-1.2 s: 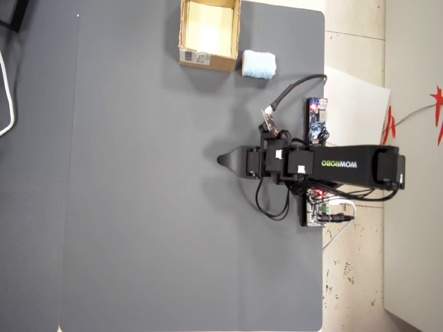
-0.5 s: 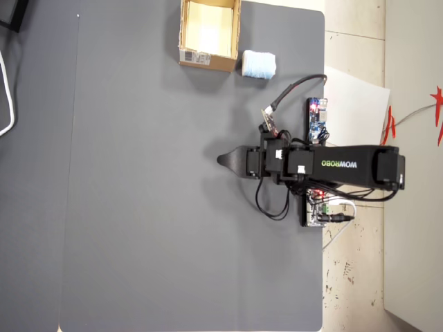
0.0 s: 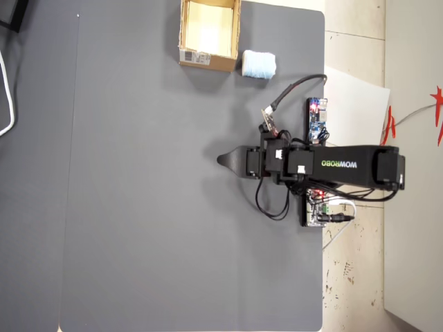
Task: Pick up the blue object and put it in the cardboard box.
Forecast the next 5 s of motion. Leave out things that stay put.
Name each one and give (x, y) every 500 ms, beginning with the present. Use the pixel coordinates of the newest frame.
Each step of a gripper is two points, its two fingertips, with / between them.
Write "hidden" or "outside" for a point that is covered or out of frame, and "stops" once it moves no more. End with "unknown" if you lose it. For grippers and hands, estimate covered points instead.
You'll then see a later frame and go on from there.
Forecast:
light blue spool of thread: (259, 64) (259, 64) (259, 64) (259, 64) (259, 64) (259, 64) (259, 64) (258, 66) (253, 57) (246, 40) (238, 24)
black robot gripper: (217, 160)/(221, 161) (217, 159)/(221, 160) (218, 138)/(225, 147) (226, 98)/(232, 121) (240, 64)/(244, 98) (251, 49)/(252, 87) (256, 48)/(255, 83) (256, 51)/(255, 80) (251, 42)/(250, 69) (244, 25)/(244, 53) (237, 8)/(238, 36)

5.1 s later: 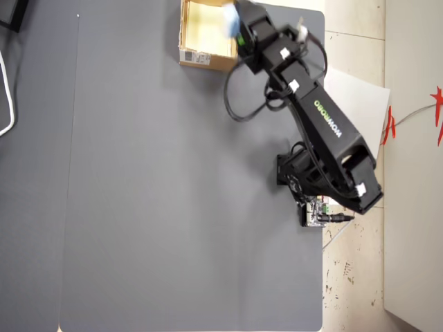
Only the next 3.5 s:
light blue spool of thread: (236, 21) (229, 26) (222, 31) (217, 34) stops
black robot gripper: (235, 4)/(237, 33) (223, 14)/(225, 43) (210, 23)/(214, 52) (204, 55)/(210, 79) (206, 120)/(216, 134) (215, 148)/(222, 154) (217, 151)/(223, 156) (218, 151)/(223, 155)

